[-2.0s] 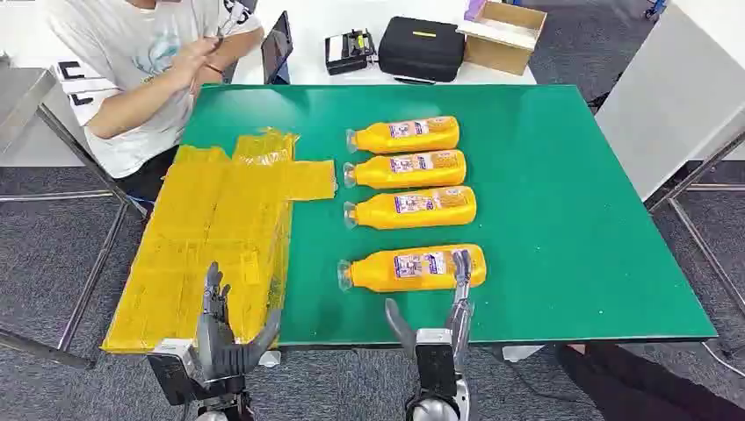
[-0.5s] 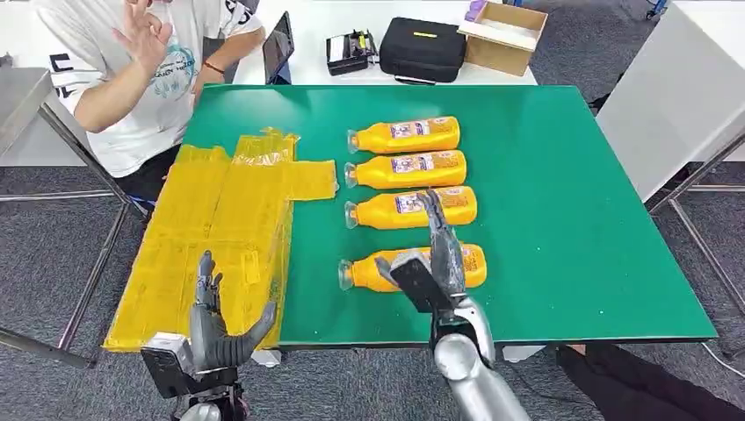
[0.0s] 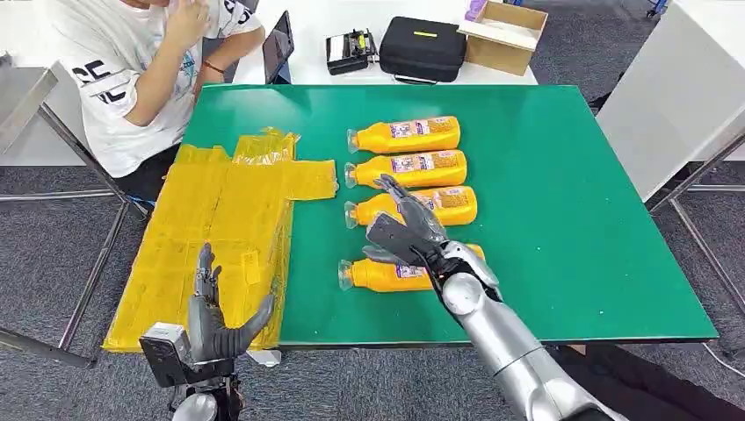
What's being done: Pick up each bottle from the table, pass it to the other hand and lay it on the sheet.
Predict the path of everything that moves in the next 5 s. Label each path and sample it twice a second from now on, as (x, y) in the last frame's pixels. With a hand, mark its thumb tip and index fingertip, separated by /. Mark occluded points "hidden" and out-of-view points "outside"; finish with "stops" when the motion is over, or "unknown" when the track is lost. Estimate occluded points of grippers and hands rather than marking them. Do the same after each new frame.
orange juice bottle: (416, 269) (416, 269) (416, 269) (416, 269) (422, 275) (431, 283) (436, 282) (446, 281) (444, 271) (414, 225) (380, 214)
left robot hand: (271, 297)/(207, 244) (276, 295)/(216, 244) (279, 294)/(221, 245) (276, 293)/(219, 245) (276, 295)/(219, 247) (278, 298)/(221, 250) (280, 300)/(225, 251) (284, 303)/(231, 255) (287, 303)/(237, 256) (284, 307)/(232, 259) (284, 309)/(233, 259)
right robot hand: (365, 249)/(381, 177) (384, 268)/(385, 198) (402, 290)/(392, 220) (417, 312)/(403, 240) (426, 314)/(413, 245) (435, 313)/(430, 247) (443, 310)/(440, 248) (461, 306)/(458, 256) (462, 297)/(461, 252) (426, 263)/(443, 211) (387, 261)/(414, 204)
human hand (person's right) on the left: (192, 2)/(205, 3) (195, 29)/(208, 38) (199, 52)/(210, 65) (200, 61)/(212, 69) (198, 64)/(208, 71) (199, 68)/(210, 76) (201, 71)/(212, 77) (202, 72)/(213, 79) (196, 86)/(205, 91) (196, 98)/(203, 104) (197, 106)/(204, 113)
human hand (person's left) on the right: (194, 86)/(191, 98) (197, 80)/(193, 90) (201, 74)/(196, 83) (206, 71)/(200, 79) (207, 72)/(202, 80) (210, 74)/(204, 81) (211, 75)/(205, 82) (212, 75)/(207, 82) (199, 83)/(202, 90) outside outside

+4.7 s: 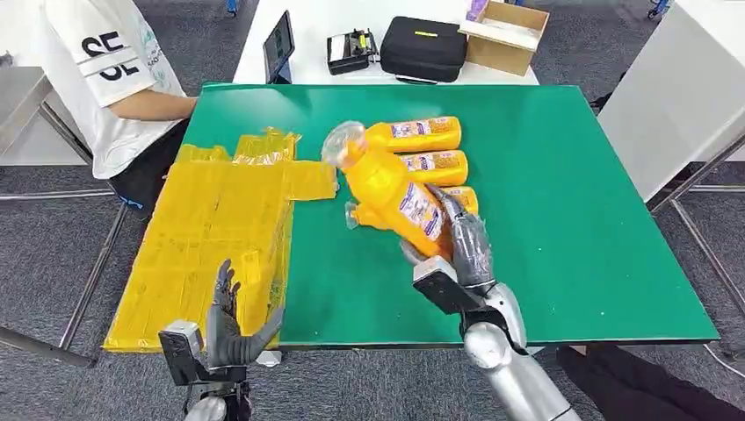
orange juice bottle: (398, 198) (368, 226) (338, 254) (309, 281) (303, 287) (298, 293) (293, 298) (292, 298) (286, 301) (278, 306) (270, 312)
left robot hand: (281, 309)/(227, 261) (287, 309)/(237, 259) (293, 309)/(247, 257) (299, 309)/(257, 255) (305, 317)/(269, 253) (312, 324)/(281, 252) (316, 330)/(290, 252) (316, 330)/(288, 253) (311, 328)/(285, 259) (303, 324)/(281, 269) (294, 320)/(277, 278)
right robot hand: (404, 243)/(432, 187) (376, 273)/(402, 215) (349, 302)/(372, 243) (321, 331)/(342, 271) (318, 337)/(333, 275) (314, 343)/(324, 279) (311, 348)/(316, 283) (310, 348)/(315, 283) (305, 349)/(311, 285) (298, 352)/(304, 289) (291, 355)/(298, 293)
human hand (person's right) on the left: (198, 100)/(205, 107) (196, 110)/(204, 117) (195, 119)/(203, 127) (193, 129)/(203, 137) outside outside outside outside outside outside outside

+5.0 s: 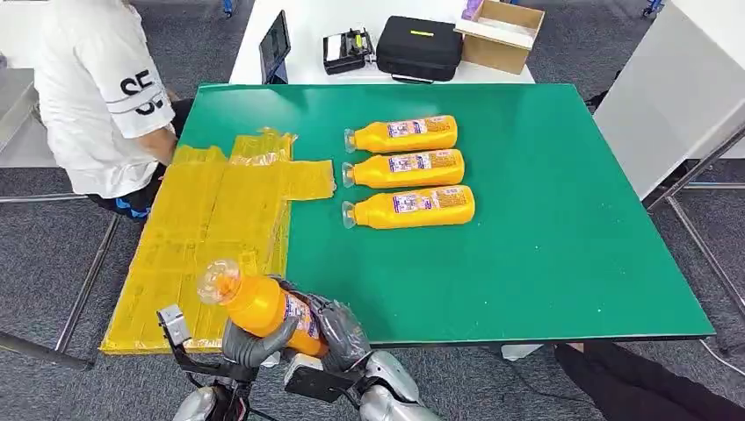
orange juice bottle: (270, 312) (270, 309) (263, 300) (225, 264) (188, 228) (194, 210) (196, 225) (196, 229) (205, 249) (211, 262) (217, 256)
orange juice bottle: (413, 208) (413, 208) (413, 208) (413, 208) (413, 208) (425, 243) (433, 273) stops
left robot hand: (294, 320)/(277, 278) (296, 315)/(276, 273) (291, 304)/(264, 266) (261, 267)/(211, 249) (231, 231)/(157, 231) (210, 239)/(224, 186) (207, 252)/(231, 207) (207, 255)/(231, 212) (216, 274)/(237, 230) (221, 286)/(242, 241) (230, 284)/(250, 233)
right robot hand: (291, 355)/(298, 293) (288, 355)/(301, 280) (295, 349)/(311, 263) (339, 314)/(353, 226) (383, 279)/(395, 190) (395, 255)/(402, 167) (393, 253)/(397, 162) (392, 254)/(396, 162) (383, 259)/(381, 169) (371, 264)/(367, 178) (359, 267)/(362, 182)
human hand (person's right) on the left: outside outside outside outside (271, 106)/(287, 116) (371, 233)/(375, 247) (379, 260)/(370, 284) (217, 107)/(227, 124) (126, 43)/(144, 55) (121, 52)/(136, 63) (132, 47)/(145, 57)

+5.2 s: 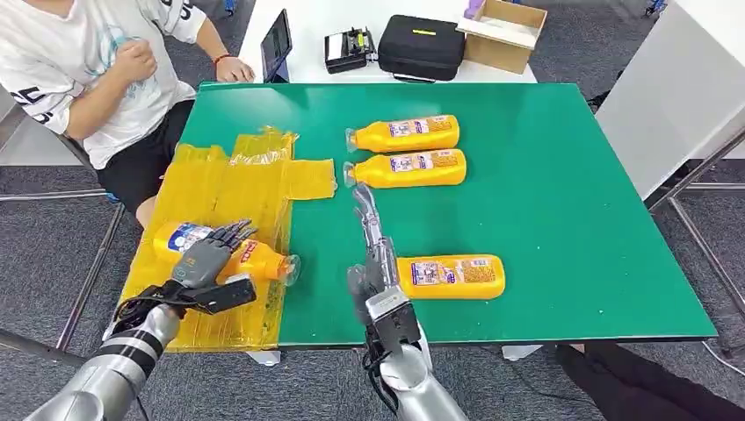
orange juice bottle: (221, 252) (223, 253) (223, 254) (223, 254) (222, 239) (217, 167) (217, 139) stops
left robot hand: (236, 283)/(255, 227) (255, 287)/(259, 229) (190, 229)/(153, 182) (133, 201)/(67, 156) (141, 218)/(73, 181) (197, 255)/(126, 214) (231, 268)/(163, 221) (247, 268)/(184, 219) (254, 269)/(193, 221) (257, 270)/(196, 222) (259, 271)/(199, 223)
right robot hand: (354, 269)/(361, 184) (308, 276)/(353, 182) (290, 281)/(342, 192) (286, 280)/(334, 199) (335, 279)/(364, 200) (393, 272)/(411, 208) (416, 281)/(421, 217) (431, 291)/(425, 224) (443, 295)/(431, 229) (446, 297)/(432, 231) (451, 298)/(436, 233)
human hand (person's right) on the left: (138, 43)/(151, 54) (156, 67)/(169, 76) (144, 70)/(157, 77) (145, 101)/(156, 109) (195, 197)/(184, 213) (189, 146)/(181, 160) (187, 126)/(178, 139) (224, 86)/(230, 94) (231, 59)/(247, 66) (204, 59)/(217, 70) (189, 57)/(200, 72)
human hand (person's left) on the right: (219, 78)/(233, 81) (221, 79)/(234, 83) (174, 89)/(179, 101) (167, 102)/(172, 115) stops

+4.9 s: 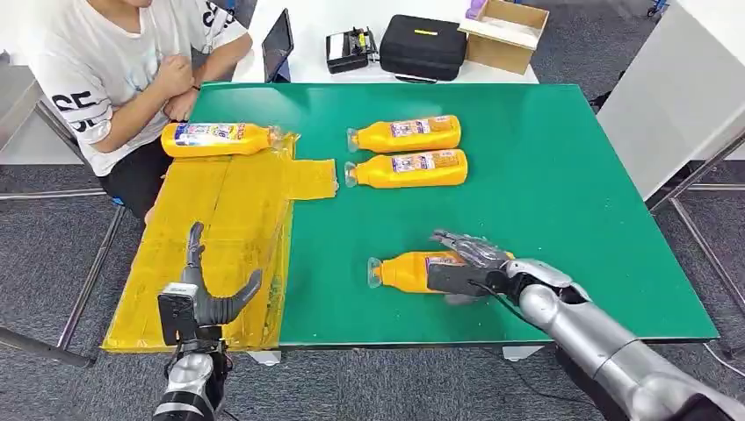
orange juice bottle: (445, 272) (445, 272) (445, 272) (443, 268) (433, 241) (423, 214) (437, 191) (430, 217) (352, 261) (308, 284) (284, 297)
orange juice bottle: (409, 170) (409, 170) (409, 170) (409, 170) (409, 170) (409, 170) (410, 172) (418, 234) (421, 273) stops
left robot hand: (258, 271)/(199, 223) (261, 271)/(201, 224) (264, 270)/(204, 224) (268, 269)/(208, 224) (267, 273)/(207, 228) (266, 276)/(207, 232) (269, 277)/(211, 231) (289, 285)/(252, 223) (309, 302)/(276, 241) (314, 310)/(284, 249) (311, 313)/(291, 241)
right robot hand: (448, 299)/(433, 234) (464, 294)/(446, 228) (475, 294)/(453, 228) (464, 304)/(442, 243) (444, 279)/(444, 222) (424, 254)/(446, 201) (421, 231)/(470, 186) (410, 254)/(464, 218) (351, 300)/(383, 251) (320, 327)/(334, 267) (305, 341)/(306, 277)
human hand (person's right) on the left: (182, 58)/(192, 73) (219, 54)/(233, 69) (268, 67)/(282, 81) (342, 132)/(350, 147) (349, 143)/(353, 160) (356, 154)/(356, 173) (362, 166)/(359, 186) (363, 222)/(362, 245) (337, 217)/(337, 237) (261, 186)/(258, 209) (163, 179)/(156, 210)

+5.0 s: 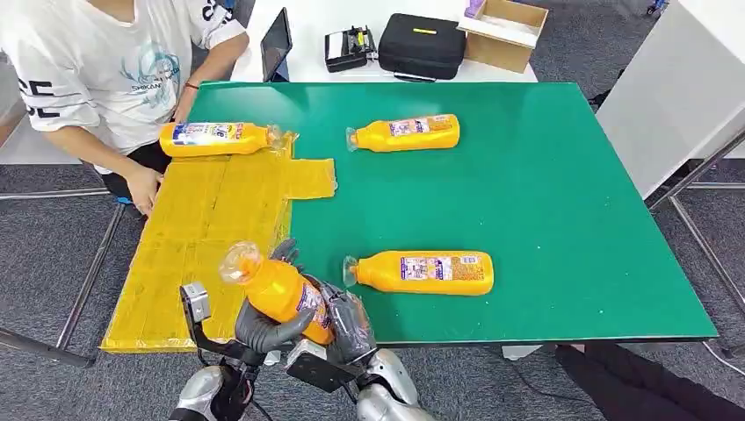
orange juice bottle: (284, 297) (278, 297) (274, 290) (261, 264) (232, 228) (203, 193) (220, 235) (215, 241) (223, 255) stops
left robot hand: (311, 313)/(291, 241) (302, 309)/(287, 253) (297, 300)/(284, 252) (283, 277)/(272, 226) (246, 250)/(246, 193) (209, 222)/(219, 159) (229, 261)/(255, 213) (227, 266)/(251, 221) (261, 286)/(268, 223) (252, 264)/(248, 207) (244, 242)/(229, 191)
right robot hand: (305, 341)/(306, 277) (299, 341)/(300, 276) (294, 335)/(308, 260) (305, 314)/(341, 224) (339, 286)/(379, 194) (372, 258)/(417, 164) (331, 248)/(409, 163) (315, 252)/(392, 170) (306, 264)/(375, 179) (300, 267)/(365, 183) (293, 270)/(356, 188)
human hand (person's right) on the left: (163, 179)/(156, 210) (164, 187)/(157, 215) (164, 192)/(157, 217) (164, 192)/(157, 217) (163, 192)/(156, 217) (163, 192)/(156, 217) (162, 192)/(154, 217) (162, 192)/(154, 217) (163, 192)/(155, 217) (157, 186)/(153, 205) (150, 179)/(151, 193)

